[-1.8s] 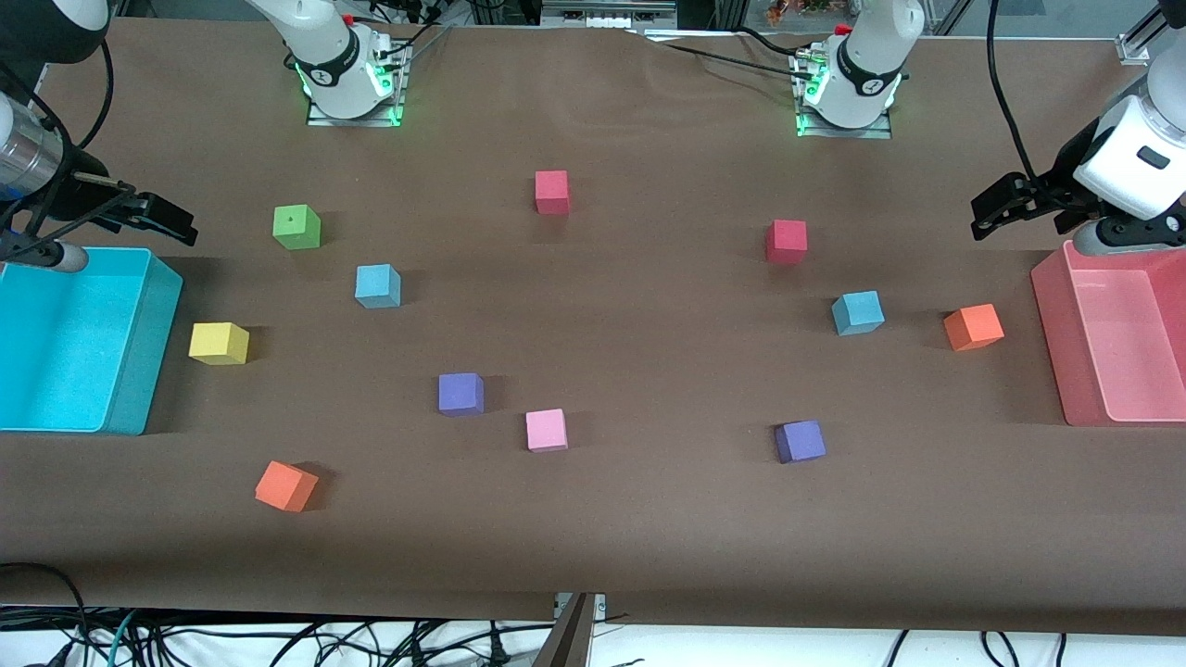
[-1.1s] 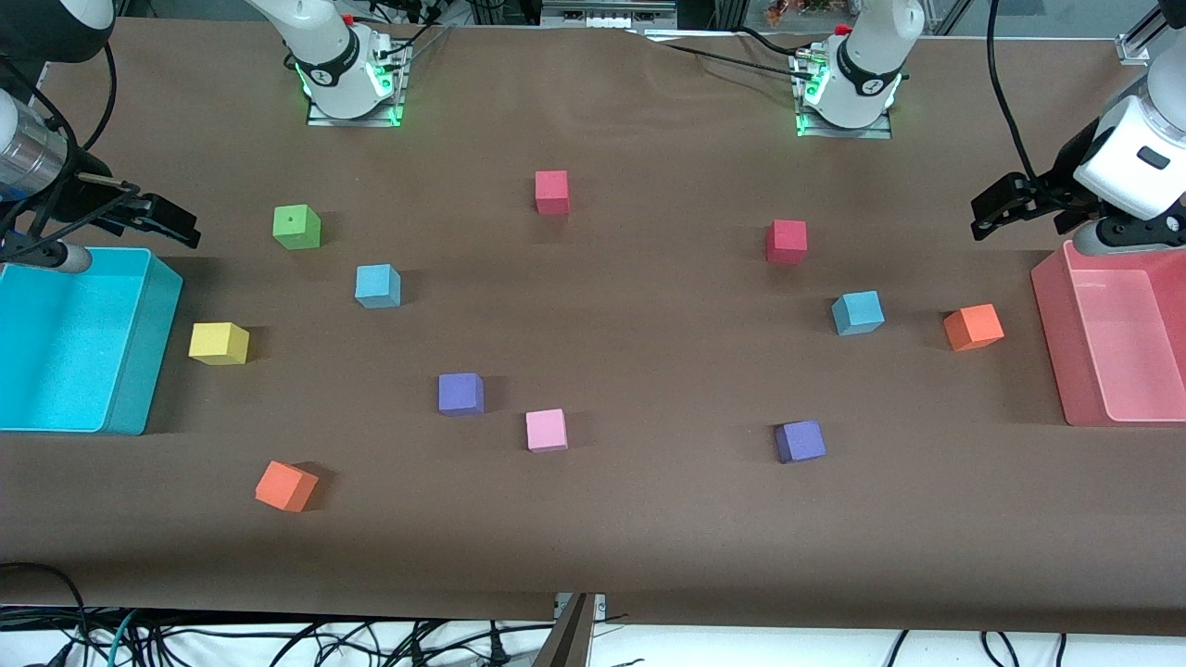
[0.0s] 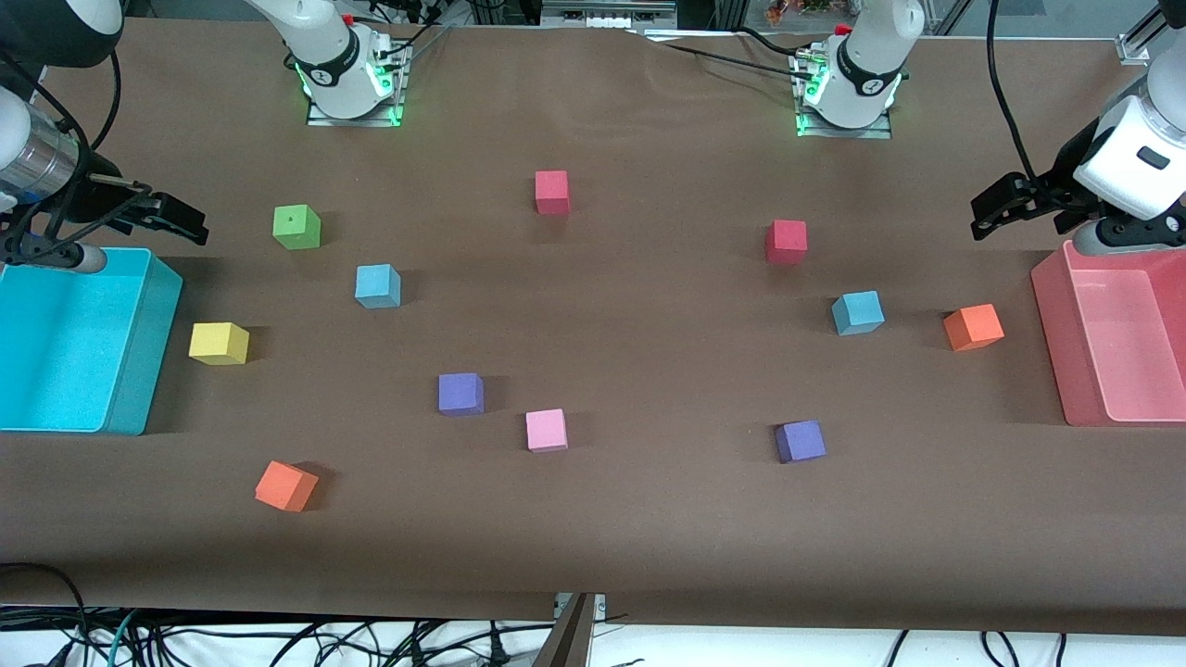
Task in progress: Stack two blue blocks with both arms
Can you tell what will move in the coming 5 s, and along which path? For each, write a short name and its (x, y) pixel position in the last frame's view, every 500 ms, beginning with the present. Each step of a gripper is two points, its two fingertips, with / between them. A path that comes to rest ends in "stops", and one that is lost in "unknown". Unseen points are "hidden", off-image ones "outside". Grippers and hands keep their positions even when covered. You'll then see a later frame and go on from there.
light blue block: (378, 285) (378, 285) (378, 285) (378, 285) (378, 285) (378, 285) (378, 285) (384, 284) (437, 277) (516, 290) (552, 314)
robot's right gripper: (137, 230)/(203, 239) (137, 230)/(204, 239) (142, 230)/(208, 239) (179, 226)/(242, 233) (259, 243)/(316, 244) (327, 275)/(376, 272) (351, 293)/(396, 289) (362, 291)/(391, 288) (419, 281)/(450, 281) (511, 286)/(541, 286) (538, 324)/(567, 324)

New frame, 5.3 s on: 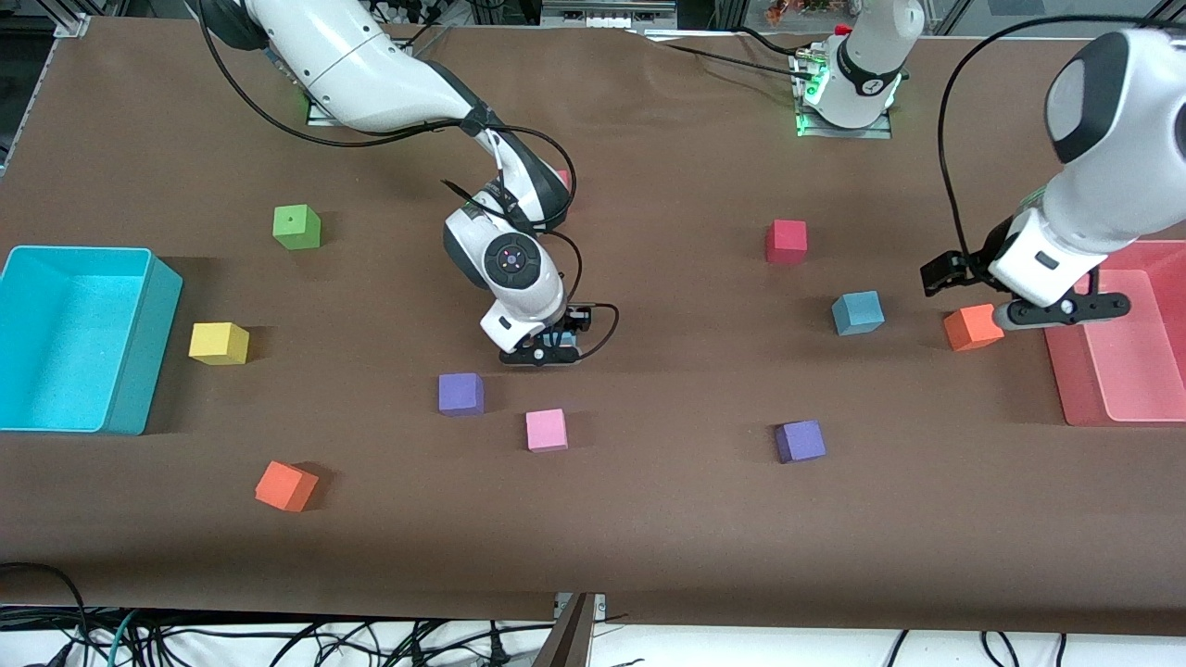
light blue block: (858, 313) (858, 313) (858, 313) (856, 313) (844, 312) (832, 310) (787, 301) (673, 282) (597, 290) (559, 309) (552, 304)
robot's left gripper: (928, 290)/(994, 284) (892, 307)/(948, 302) (858, 311)/(908, 307) (843, 313)/(890, 310) (842, 315)/(876, 313) (849, 318)/(878, 317) (768, 293)/(803, 294) (653, 273)/(688, 272) (590, 290)/(623, 287) (560, 318)/(592, 316) (546, 318)/(578, 316)
robot's right gripper: (543, 333)/(572, 332) (544, 328)/(573, 327) (533, 325)/(580, 324) (502, 305)/(556, 302) (465, 265)/(515, 239) (480, 287)/(519, 256) (504, 296)/(537, 263) (513, 315)/(542, 278) (524, 322)/(550, 285) stops

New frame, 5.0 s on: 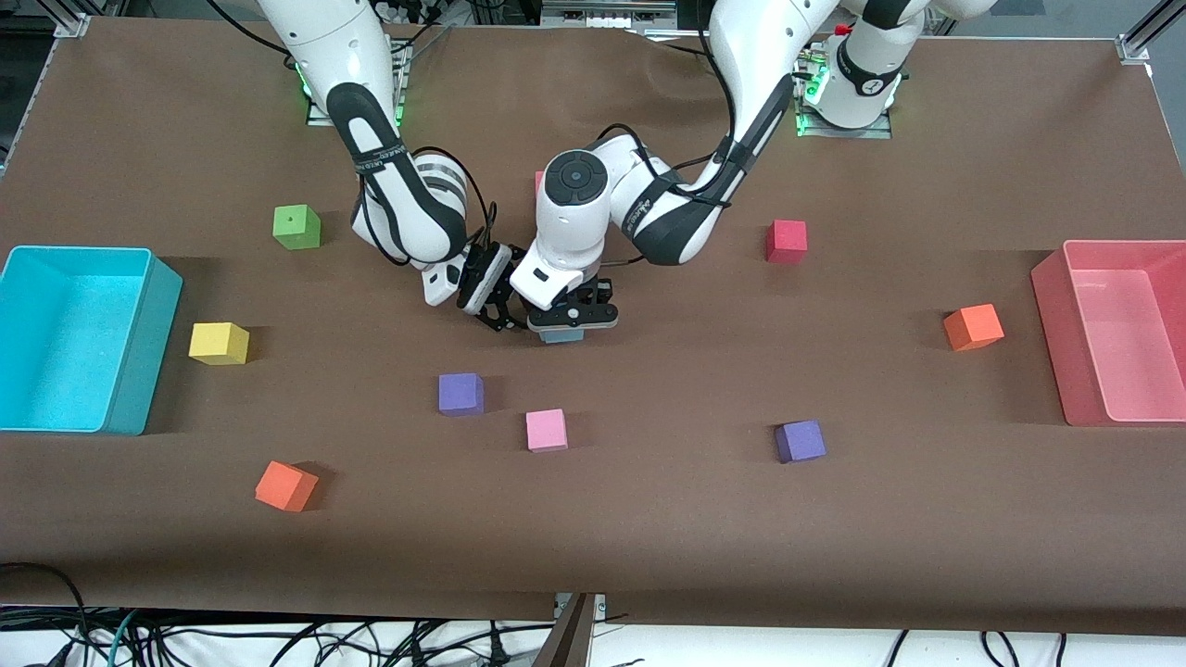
robot's left gripper: (546, 317)/(577, 316) (538, 305)/(569, 302) (537, 301)/(567, 299) (533, 301)/(570, 298) (529, 304)/(580, 299) (550, 315)/(604, 307) (650, 309)/(708, 291) (854, 259)/(922, 250) (988, 236)/(1063, 236) (1001, 227)/(1076, 227) (998, 227)/(1073, 228)
robot's right gripper: (528, 325)/(552, 285) (529, 324)/(552, 284) (529, 324)/(552, 284) (529, 324)/(552, 284) (528, 325)/(552, 285) (514, 316)/(539, 276) (476, 294)/(504, 257) (441, 267)/(468, 231) (317, 251)/(353, 214) (180, 241)/(247, 229) (106, 242)/(174, 240)

